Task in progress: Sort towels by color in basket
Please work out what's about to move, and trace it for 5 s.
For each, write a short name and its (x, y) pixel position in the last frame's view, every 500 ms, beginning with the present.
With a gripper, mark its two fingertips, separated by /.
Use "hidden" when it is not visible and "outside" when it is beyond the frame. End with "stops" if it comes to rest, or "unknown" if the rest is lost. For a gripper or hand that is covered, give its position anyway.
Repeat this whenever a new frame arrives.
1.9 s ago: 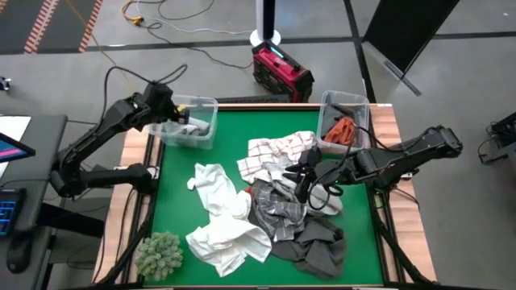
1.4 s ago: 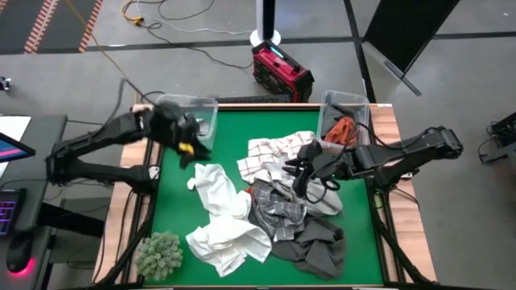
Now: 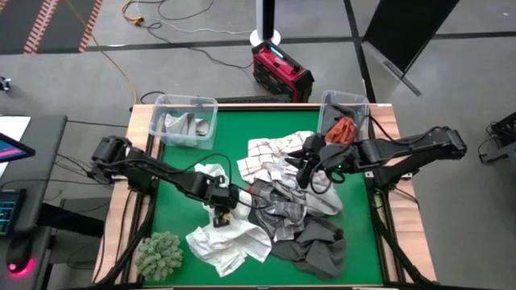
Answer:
white towel: (220, 194) (230, 192) (192, 132) (171, 88) (186, 89) (197, 110) (192, 121) (185, 123) (188, 125) (189, 127) (191, 129)
robot's left gripper: (229, 204)/(230, 208) (232, 167)/(232, 167) (175, 89)/(175, 89) (143, 54)/(143, 54) (185, 61)/(185, 61) (190, 90)/(190, 90) (169, 112)/(169, 112) (157, 108)/(157, 108) (171, 108)/(171, 108) (192, 119)/(192, 119) (197, 122)/(197, 122)

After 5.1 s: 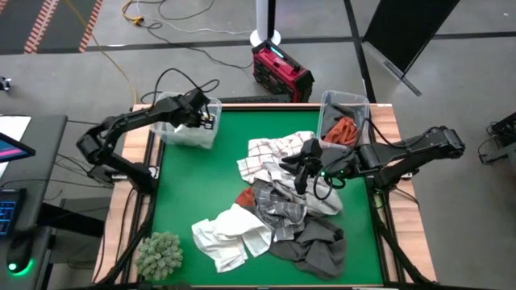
white towel: (231, 237) (231, 237) (231, 237) (231, 237) (231, 237) (231, 237) (231, 237) (232, 237) (235, 228) (212, 158) (172, 113)
robot's left gripper: (194, 122)/(194, 122) (191, 124)/(191, 124) (190, 132)/(194, 133) (185, 125)/(194, 128) (184, 112)/(192, 117) (207, 166)/(208, 175) (224, 223)/(221, 234) (228, 227)/(224, 239) (223, 221)/(223, 222) (205, 142)/(205, 142) (157, 99)/(157, 99)

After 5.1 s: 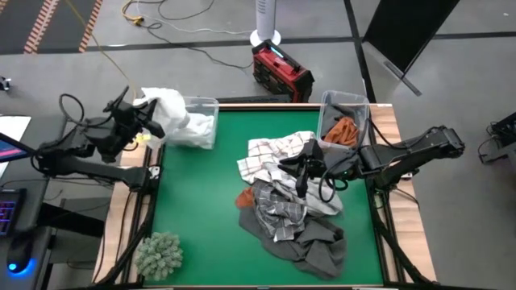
white towel: (164, 113) (184, 111) (186, 110) (187, 116) (190, 120) (187, 122) (188, 126) (187, 128) (185, 125) stops
robot's left gripper: (156, 99)/(156, 99) (175, 98)/(175, 98) (166, 89)/(166, 89) (182, 93)/(182, 93) (207, 117)/(207, 117) (193, 121)/(193, 121) (196, 134)/(196, 134) (195, 139)/(196, 139) (191, 128)/(199, 129) (191, 115)/(199, 117) (216, 137)/(219, 143)

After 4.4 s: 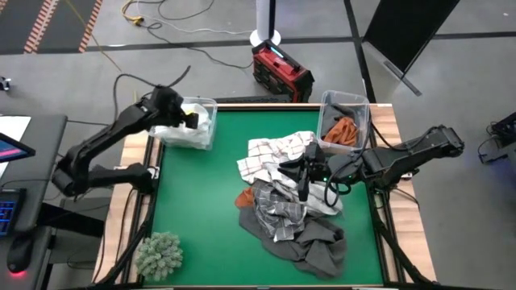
gray plaid towel: (279, 209) (279, 209) (279, 209) (279, 209) (279, 209) (279, 208) (280, 206) (296, 168) (311, 136) (308, 139) (305, 146)
robot's left gripper: (189, 117)/(197, 119) (211, 131)/(215, 137) (229, 149)/(232, 158) (239, 162)/(243, 171) (232, 157)/(236, 167) (216, 147)/(221, 156) (206, 138)/(211, 146) (203, 134)/(209, 141) (202, 133)/(208, 139) (202, 137)/(209, 143) (204, 140)/(210, 146)
robot's right gripper: (278, 170)/(280, 165) (277, 163)/(279, 158) (281, 172)/(283, 168) (276, 185)/(278, 181) (276, 195)/(276, 187) (281, 220)/(279, 206) (283, 203)/(282, 202) (306, 110)/(307, 110) (366, 54)/(366, 53) (349, 83)/(349, 82) (355, 100)/(355, 100)

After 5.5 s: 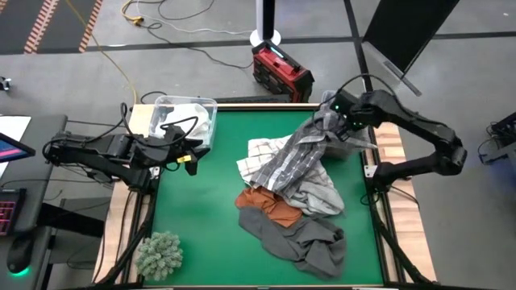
gray plaid towel: (309, 147) (309, 147) (309, 147) (309, 147) (309, 147) (309, 147) (309, 147) (309, 146) (310, 144) (311, 141) (308, 124)
robot's left gripper: (203, 142)/(209, 148) (203, 143)/(209, 150) (203, 143)/(209, 150) (202, 139)/(208, 147) (196, 118)/(205, 123) (199, 113)/(207, 117) (203, 115)/(210, 119) (206, 117)/(213, 120) stops
robot's right gripper: (354, 122)/(355, 122) (343, 124)/(344, 123) (337, 131)/(338, 130) (338, 136)/(344, 130) (332, 111)/(340, 102) (307, 169)/(301, 158) (288, 179)/(282, 168) (281, 181)/(275, 172) (282, 172)/(282, 172) (315, 117)/(315, 117) (360, 94)/(360, 93)

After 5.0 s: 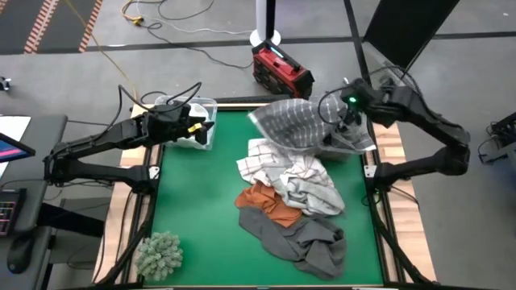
gray plaid towel: (308, 124) (316, 126) (324, 129) (324, 129) (324, 129) (325, 128) (329, 126) (343, 121) (346, 123) (337, 126) (336, 125)
robot's right gripper: (360, 94)/(360, 93) (342, 132)/(342, 131) (345, 135)/(348, 132) (320, 120)/(326, 110) (295, 146)/(295, 132) (301, 151)/(301, 140) (307, 136)/(307, 135) (350, 106)/(350, 106) (357, 129)/(358, 129) (327, 139)/(327, 139) (320, 143)/(320, 143)

